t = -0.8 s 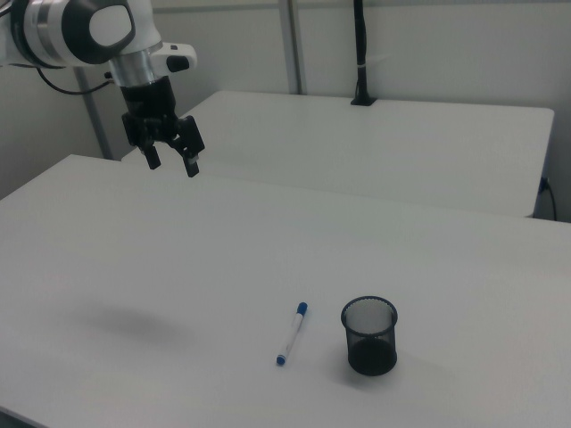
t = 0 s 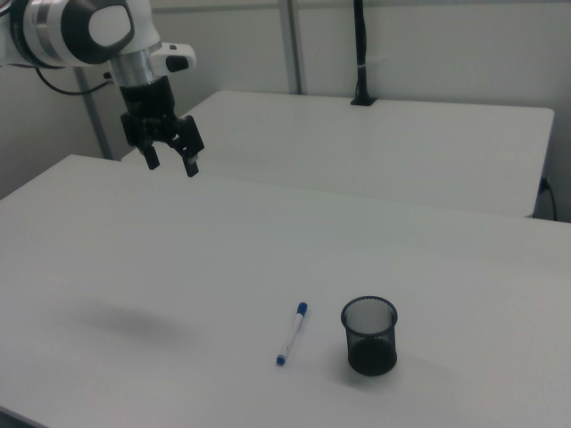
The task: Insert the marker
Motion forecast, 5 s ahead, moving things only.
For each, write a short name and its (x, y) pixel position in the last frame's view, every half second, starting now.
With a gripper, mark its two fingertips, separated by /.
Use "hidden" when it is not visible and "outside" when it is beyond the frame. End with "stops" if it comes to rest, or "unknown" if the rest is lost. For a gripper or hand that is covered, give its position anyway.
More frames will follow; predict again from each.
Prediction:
white marker with blue cap: (292, 333) (292, 333) (292, 333) (291, 334) (289, 334) (288, 333) (296, 302) (314, 279) (350, 270) (379, 269) (377, 298)
gripper: (193, 174)/(158, 168) (218, 182)/(178, 177) (279, 238)/(237, 231) (316, 297)/(279, 290) (313, 314)/(292, 310) (306, 319)/(297, 317) (312, 301)/(303, 300) (329, 250)/(321, 249) (378, 218)/(369, 216) (397, 245)/(387, 243) (395, 269)/(386, 267)

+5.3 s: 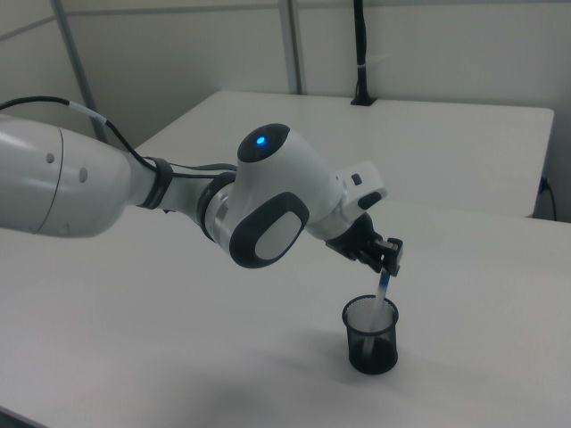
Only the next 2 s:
white marker with blue cap: (376, 315) (372, 324) stops
gripper: (397, 271)/(382, 269) (373, 250)/(332, 241) (267, 190)/(229, 184) (196, 172)/(156, 169) (189, 172)/(151, 167)

